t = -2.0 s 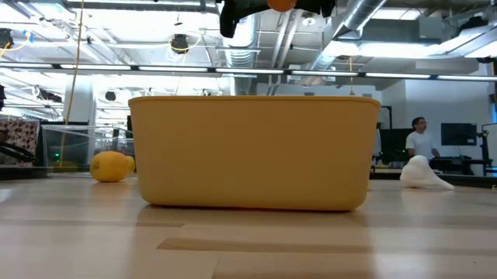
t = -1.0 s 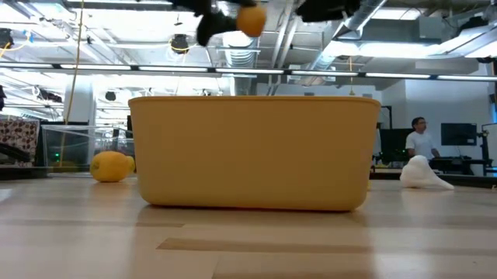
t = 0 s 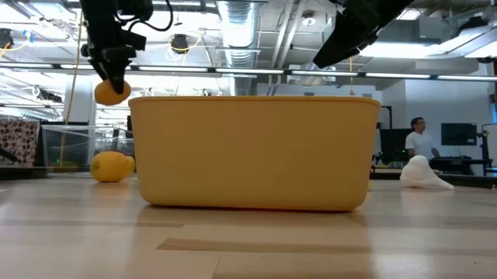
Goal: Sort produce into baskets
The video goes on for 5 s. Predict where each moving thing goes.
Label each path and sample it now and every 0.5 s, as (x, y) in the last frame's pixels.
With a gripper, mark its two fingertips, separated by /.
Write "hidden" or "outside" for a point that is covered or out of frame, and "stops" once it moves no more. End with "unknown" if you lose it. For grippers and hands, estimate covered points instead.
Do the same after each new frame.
round orange fruit: (112, 91) (108, 159) (112, 163) (116, 163) (119, 163) stops
oval yellow fruit: (109, 167) (109, 167) (109, 167) (109, 167) (109, 167) (112, 166) (115, 166) (116, 167) (112, 155) (105, 134) (98, 114)
robot's left gripper: (113, 90)/(120, 93) (117, 92)/(123, 93) (122, 91)/(132, 81) (91, 86)/(116, 82) (89, 136)/(123, 129) (97, 163)/(130, 154) (101, 171)/(133, 160) (106, 169)/(128, 162) (136, 131)/(152, 116) (120, 64)/(132, 58) (83, 97)/(94, 100)

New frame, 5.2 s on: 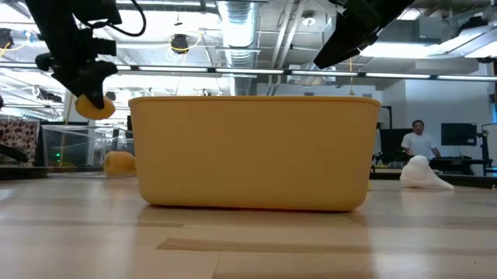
oval yellow fruit: (95, 106) (91, 128) (86, 150) (84, 163) stops
robot's left gripper: (90, 103)/(101, 107) (89, 103)/(104, 109) (147, 81)/(156, 72) (170, 101)/(171, 93) (174, 150)/(174, 150) (177, 173)/(178, 179) (173, 177)/(173, 182) (174, 134)/(173, 135) (236, 105)/(239, 100) (238, 116)/(242, 111) (238, 118)/(243, 111)
robot's right gripper: (315, 63)/(321, 67) (315, 63)/(321, 67) (315, 63)/(321, 67) (315, 63)/(321, 67) (315, 63)/(321, 67) (316, 64)/(321, 67) (316, 64)/(322, 67) (325, 57)/(329, 62) (346, 71)/(349, 72) (362, 89)/(363, 85) (385, 101)/(388, 96)

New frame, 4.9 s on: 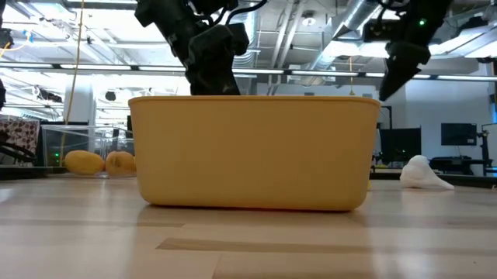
white garlic-like vegetable: (422, 174) (422, 174) (422, 174) (423, 174) (424, 174) (408, 168) hidden (271, 84) (263, 93) (259, 107) hidden
robot's left gripper: (238, 117)/(243, 110) (237, 118)/(242, 111) (238, 118)/(242, 111) (238, 118)/(242, 111) (238, 118)/(242, 111) (236, 113)/(241, 106) (241, 89)/(244, 83) (227, 70)/(231, 67) (211, 83)/(215, 83) (205, 87)/(208, 88) (204, 88)/(206, 89)
robot's right gripper: (380, 99)/(382, 94) (403, 127)/(408, 122) (407, 149)/(420, 145) (410, 166)/(423, 163) (417, 174)/(427, 171) (401, 165)/(411, 165) (347, 107)/(355, 115) (283, 71)/(290, 86) (259, 91)/(268, 105) (249, 104)/(260, 118) (247, 100)/(262, 120)

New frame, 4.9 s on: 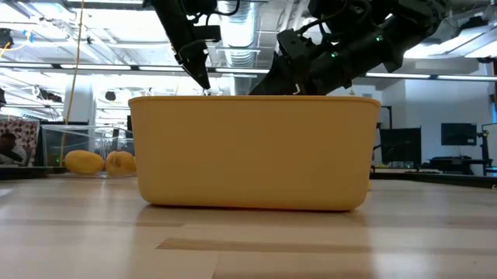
robot's left gripper: (205, 87)/(208, 89) (201, 95)/(203, 97) (202, 114)/(202, 119) (197, 126)/(196, 132) (200, 125)/(196, 132) (189, 134)/(183, 145) (191, 138)/(188, 150) (192, 139)/(193, 149) (190, 146)/(193, 156) (185, 153)/(189, 166) (188, 154)/(193, 163)

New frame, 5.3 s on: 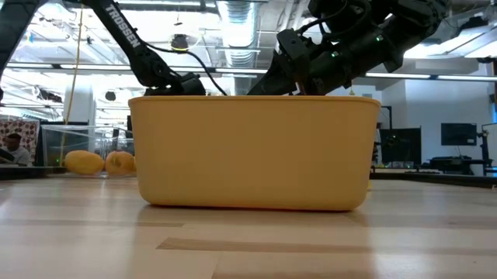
dark red fruit with green leaves: hidden hidden (197, 99) (200, 41) (209, 23) (226, 64) (243, 105) (249, 121) stops
robot's left gripper: (187, 167)/(191, 174) (196, 148)/(200, 154) (196, 97)/(200, 97) (210, 47)/(206, 25) (214, 52)/(191, 13) (216, 102)/(187, 68) (234, 86)/(209, 52) (225, 36)/(210, 12) (166, 49)/(156, 29) (150, 72)/(139, 54) (149, 74)/(139, 54)
robot's right gripper: (247, 100)/(262, 120) (247, 100)/(262, 120) (264, 65)/(275, 86) (286, 48)/(296, 69) (290, 55)/(300, 75) (291, 56)/(300, 76) (294, 63)/(304, 81) (294, 70)/(306, 86) (296, 79)/(311, 92) (301, 86)/(310, 91) (322, 110)/(331, 114)

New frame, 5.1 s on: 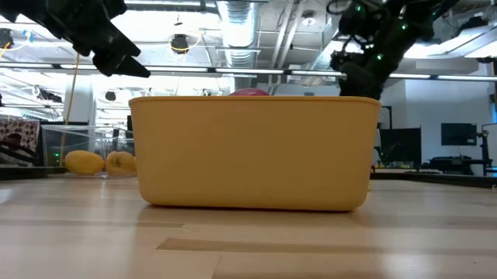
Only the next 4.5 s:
red fruit with orange patch: hidden hidden hidden hidden hidden (304, 77) (312, 78) (313, 100) (313, 105) (314, 107)
robot's right gripper: (331, 118)/(341, 122) (335, 133)/(347, 138) (330, 165)/(342, 167) (329, 166)/(339, 167) (320, 124)/(331, 130) (300, 51)/(302, 76) (313, 67)/(311, 101) (310, 76)/(308, 108) (310, 73)/(308, 111) (317, 50)/(315, 80)

